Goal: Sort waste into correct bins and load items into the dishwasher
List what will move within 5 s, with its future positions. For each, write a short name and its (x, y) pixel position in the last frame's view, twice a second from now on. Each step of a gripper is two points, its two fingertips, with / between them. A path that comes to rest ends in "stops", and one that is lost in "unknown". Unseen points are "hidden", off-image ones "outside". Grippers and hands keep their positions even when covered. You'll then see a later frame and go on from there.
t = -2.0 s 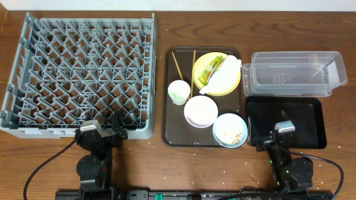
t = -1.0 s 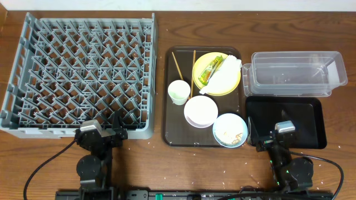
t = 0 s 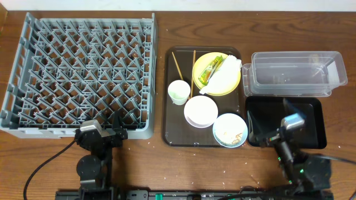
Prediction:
green and yellow snack wrapper: (211, 69) (211, 69) (211, 69) (211, 69) (212, 67) (229, 63) (287, 62) (281, 71) stops
white paper napkin: (222, 75) (222, 75) (222, 75) (222, 75) (221, 74) (233, 71) (286, 72) (287, 84) stops
robot's right gripper: (249, 110)/(282, 99) (229, 64)/(256, 51) (198, 51)/(221, 47) (202, 66)/(224, 74) (215, 76)/(215, 76) (245, 44)/(245, 44) (297, 63)/(300, 71) (274, 38)/(298, 55) (209, 111)/(226, 104) (207, 132)/(217, 126) (214, 132)/(214, 132)

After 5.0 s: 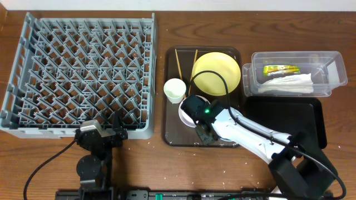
light blue bowl: (228, 125) (228, 124) (264, 112) (276, 112) (285, 110) (287, 109) (290, 110) (293, 112) (278, 114) (241, 122) (229, 127)
robot's right gripper: (214, 132)/(214, 132) (216, 128)/(216, 128) (252, 104)/(252, 104) (269, 109)/(269, 109) (286, 107)/(286, 107) (292, 105)/(292, 105) (302, 106)/(302, 106) (301, 107)/(301, 107) (295, 107)/(295, 107) (230, 120)/(230, 120) (215, 132)/(216, 131)

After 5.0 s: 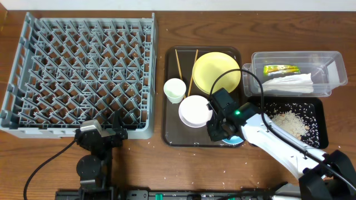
white cup: (175, 90) (175, 90) (175, 90) (175, 90) (174, 90) (173, 89) (184, 64) (178, 60) (161, 70) stops
robot's left gripper: (90, 119)/(114, 112) (90, 119)/(114, 112) (90, 119)/(115, 112) (90, 119)/(114, 112) (89, 114)/(114, 105) (105, 97)/(128, 89) (135, 87)/(150, 80) (159, 77)/(161, 70) stops
robot's right gripper: (215, 132)/(216, 131) (189, 96)/(210, 90) (192, 105)/(210, 102) (188, 75)/(206, 74) (181, 80)/(194, 80) (183, 85)/(183, 85) (212, 52)/(212, 52) (174, 60)/(174, 60) (167, 68)/(167, 68) (165, 71)/(165, 71) (163, 73)/(165, 73)

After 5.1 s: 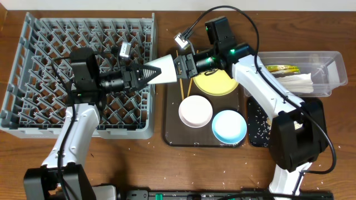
white cup: (161, 70) (147, 74) (136, 103) (132, 114) (132, 113) (132, 113) (132, 113) hidden hidden hidden (132, 113)
pale pink bowl: (195, 111) (195, 111) (195, 111) (195, 111) (195, 111) (191, 113) (190, 113) (190, 113) (192, 108) (177, 88) (148, 54)
robot's left gripper: (158, 74)/(160, 69) (133, 89)/(140, 77) (118, 112)/(134, 104) (118, 121)/(140, 113) (111, 94)/(136, 83) (114, 93)/(139, 82) (151, 95)/(174, 92) (170, 109)/(187, 112) (180, 112)/(181, 113) (174, 90)/(174, 90) (122, 54)/(123, 54)
robot's right gripper: (162, 73)/(167, 73) (178, 76)/(197, 75) (193, 71)/(217, 68) (190, 82)/(215, 78) (200, 104)/(210, 103) (199, 109)/(205, 108) (208, 69)/(222, 69) (219, 64)/(235, 65) (220, 63)/(237, 64) (255, 34)/(281, 43) (255, 34)/(280, 44)

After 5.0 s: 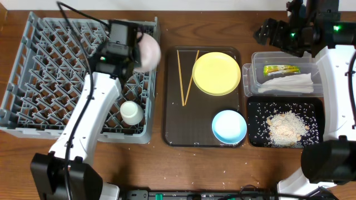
light blue bowl: (229, 127) (229, 127) (229, 127) (229, 127) (229, 127) (229, 127) (229, 127) (229, 127) (229, 126) (228, 121) (198, 103)
pale pink bowl: (146, 52) (137, 45) (127, 38) (122, 33) (130, 38) (138, 48) (140, 54) (141, 58) stops
robot's left gripper: (117, 51)/(118, 51) (87, 32)/(88, 32) (100, 37)/(101, 37) (109, 35)/(109, 35) (121, 42)/(121, 42) (135, 44)/(143, 47) (161, 60)/(179, 63) (199, 105)/(217, 107) (209, 120)/(225, 121) (215, 124)/(216, 124) (187, 86)/(188, 85)
robot's right gripper: (255, 34)/(280, 44) (255, 34)/(280, 44) (255, 34)/(280, 44) (254, 34)/(280, 44) (254, 34)/(280, 44) (254, 34)/(280, 44) (256, 32)/(281, 41) outside (331, 34)/(352, 55) (327, 33)/(348, 54) (327, 33)/(348, 54)

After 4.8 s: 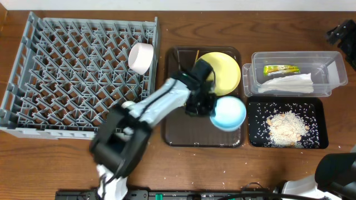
light blue bowl: (228, 113) (153, 87) (112, 72) (122, 76) (127, 80) (131, 84) (132, 84) (131, 83) (130, 81) (128, 80) (126, 78)
robot's left gripper: (213, 116)/(214, 116) (94, 71)/(95, 71) (108, 68)/(109, 68) (110, 79)/(111, 79) (121, 84)/(122, 84) (124, 83)/(144, 80) (140, 86)/(154, 86) (148, 82)/(158, 86) (144, 69)/(155, 71) (140, 65)/(160, 69) (157, 75)/(178, 77)

